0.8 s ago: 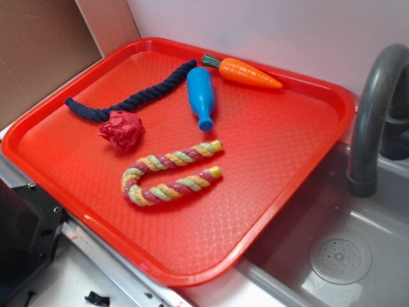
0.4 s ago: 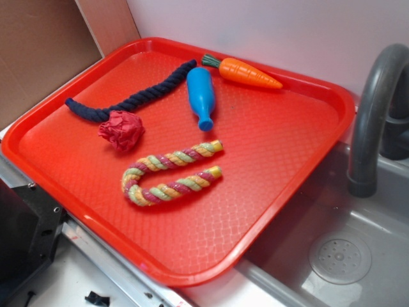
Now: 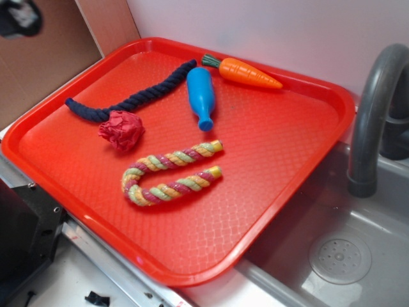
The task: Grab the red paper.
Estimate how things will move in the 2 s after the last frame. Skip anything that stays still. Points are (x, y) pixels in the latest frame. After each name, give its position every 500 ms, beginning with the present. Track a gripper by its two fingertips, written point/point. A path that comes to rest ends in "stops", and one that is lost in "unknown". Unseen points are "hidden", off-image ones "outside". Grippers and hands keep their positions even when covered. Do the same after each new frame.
robot's right gripper: outside/(35, 27) (67, 96)/(116, 71) (107, 133)/(152, 113) (109, 143)/(153, 127) (112, 127)/(148, 118)

